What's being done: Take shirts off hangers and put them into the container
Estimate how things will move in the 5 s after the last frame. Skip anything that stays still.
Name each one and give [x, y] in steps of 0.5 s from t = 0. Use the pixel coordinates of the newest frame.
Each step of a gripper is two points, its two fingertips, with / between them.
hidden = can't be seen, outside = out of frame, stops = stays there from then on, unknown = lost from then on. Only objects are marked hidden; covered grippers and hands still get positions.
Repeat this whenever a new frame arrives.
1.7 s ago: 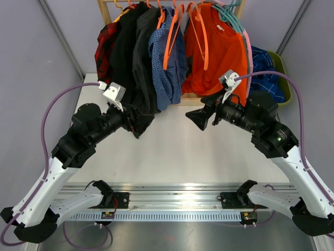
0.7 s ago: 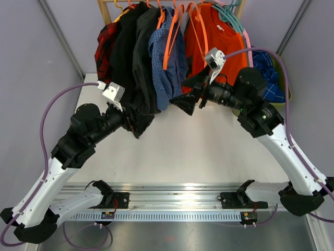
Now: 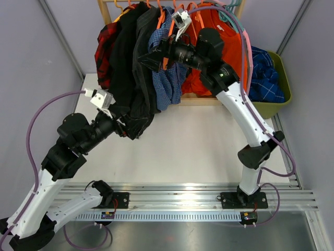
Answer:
blue checked shirt: [168, 61] [168, 61] [167, 62] [168, 62] [171, 60] [175, 58] [178, 59] [186, 81] [191, 105] [197, 129] [199, 141]
orange plastic hanger: [161, 30] [161, 30] [161, 30] [162, 30] [166, 30] [171, 27] [172, 26] [182, 56] [183, 78] [184, 99] [184, 110]
robot's left gripper: [130, 108]/[147, 117] [127, 109]/[144, 119] [127, 108]/[144, 118] [127, 108]/[144, 118] [127, 109]/[144, 118] [127, 109]/[144, 119] [124, 110]/[141, 120] [133, 106]/[150, 115] [160, 92]/[176, 104] [173, 90]/[189, 100] [186, 95]/[186, 95]
robot's right gripper: [139, 59]/[151, 50] [141, 53]/[157, 47] [143, 48]/[162, 45] [151, 49]/[163, 48] [166, 46]/[168, 46] [177, 41]/[179, 40] [174, 33]/[177, 33] [205, 77]/[207, 76] [200, 122]/[202, 120] [202, 126]/[203, 124] [202, 125]/[204, 123]

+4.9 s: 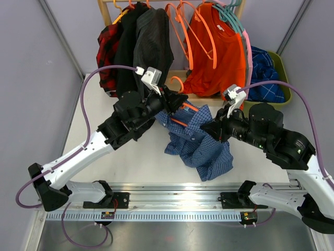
blue checked shirt: [199, 142] [194, 135] [188, 127] [184, 124] [181, 121] [177, 120] [172, 128] [168, 140] [172, 148] stops
orange plastic hanger: [185, 111] [178, 102] [171, 93] [166, 88] [155, 84] [145, 82] [144, 88] [152, 102] [171, 125] [169, 135] [171, 136]
robot's left gripper: [185, 95]/[188, 96] [185, 97]/[186, 98] [178, 79]/[178, 80] [170, 69]/[170, 69] [158, 69]/[159, 69] [138, 62]/[138, 62] [121, 70]/[121, 70] [147, 87]/[147, 87] [166, 103]/[166, 103] [169, 116]/[169, 116] [173, 115]/[173, 116]
robot's right gripper: [201, 125]/[203, 124] [195, 127]/[208, 118] [196, 129]/[211, 117] [208, 124]/[210, 123] [219, 119]/[222, 118] [242, 114]/[242, 114] [240, 110]/[240, 110] [203, 125]/[203, 125] [201, 125]/[219, 115] [206, 124]/[226, 113] [182, 143]/[193, 132]

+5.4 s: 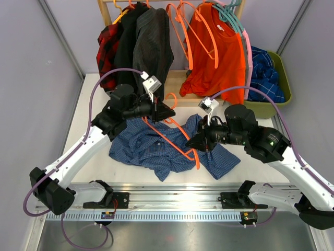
orange plastic hanger: [173, 132] [181, 119] [187, 97] [192, 68] [177, 49] [171, 32] [170, 32] [170, 31] [170, 29] [168, 29] [166, 27]
robot's left gripper: [175, 112]/[175, 112] [171, 104]/[180, 114] [149, 104]/[160, 119] [144, 120]/[156, 132] [140, 124]/[152, 136] [137, 125]/[148, 138] [136, 127]/[147, 140] stops
robot's right gripper: [187, 143]/[188, 142] [194, 138]/[195, 138] [216, 118]/[216, 117] [210, 94]/[210, 94] [184, 74]/[185, 74] [173, 59]/[173, 59] [175, 43]/[176, 43] [173, 37]/[173, 37] [170, 48]/[170, 48] [168, 47]/[168, 47] [164, 39]/[165, 39]

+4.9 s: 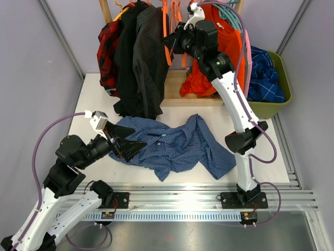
blue checked shirt: [173, 147] [173, 147] [173, 147] [173, 147] [173, 147] [173, 147] [173, 147] [174, 147] [175, 149] [184, 149] [215, 147]
orange plastic hanger: [166, 28] [167, 26] [178, 22] [177, 24] [177, 30] stops
dark gray pinstriped shirt: [151, 62] [151, 62] [151, 62] [151, 62] [151, 62] [151, 62] [151, 62] [151, 62] [152, 62] [155, 64] [161, 72]
robot's right gripper: [164, 40]/[164, 40] [164, 35]/[164, 35] [175, 27]/[175, 27] [175, 31]/[175, 31] [170, 37]/[176, 44] [164, 81]/[180, 82] [176, 144]/[194, 140] [150, 132]/[166, 128] [152, 140]/[168, 135] [170, 142]/[170, 142] [216, 123]/[216, 123]

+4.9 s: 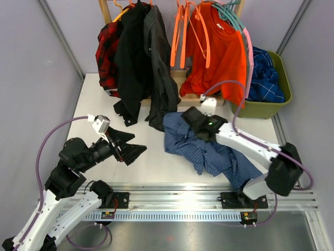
blue checked shirt: [209, 149] [244, 138] [273, 108] [275, 56] [271, 64] [270, 83] [269, 84] [269, 84] [266, 85] [265, 90] [267, 91]
robot's left gripper: [135, 135]/[147, 146] [141, 135]/[152, 145] [143, 132]/[153, 143] [141, 131]/[151, 143] [141, 131]/[151, 142] [144, 130]/[154, 140] [142, 132]/[152, 142] stops
robot's right gripper: [204, 126]/[204, 126] [263, 113]/[263, 113] [306, 58]/[306, 58] outside [276, 48]/[276, 48] [267, 87]/[267, 87] [265, 89]/[265, 89] [264, 90]/[264, 90] [256, 83]/[269, 93] [284, 33]/[302, 49] [220, 49]/[240, 46]

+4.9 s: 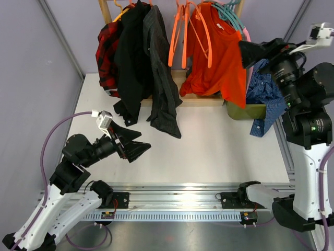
dark gray pinstriped shirt: [162, 74] [162, 74] [162, 74] [163, 74] [166, 75] [163, 72] [173, 84] [191, 127] [195, 144] [195, 147] [195, 147]
orange plastic hanger: [154, 28] [154, 28] [154, 28] [154, 28] [161, 27] hidden [170, 36] [180, 86] [181, 111] [178, 115] [180, 115]
robot's left gripper: [142, 133]/[151, 144] [138, 134]/[147, 145] [134, 137]/[143, 148] [129, 140]/[139, 151] [128, 141]/[138, 152] [126, 141]/[136, 153] [127, 141]/[137, 152] [131, 123]/[142, 134] [151, 100]/[163, 109] [162, 93]/[174, 101] [174, 96]/[174, 96]
robot's right gripper: [241, 41]/[262, 43] [155, 60]/[176, 51] [140, 67]/[161, 58] [143, 58]/[159, 52] [159, 53]/[161, 52] [158, 43]/[161, 42] [177, 54]/[180, 53] [199, 110]/[201, 108] [204, 131]/[206, 129] [201, 135]/[202, 133] [203, 135]/[204, 133]

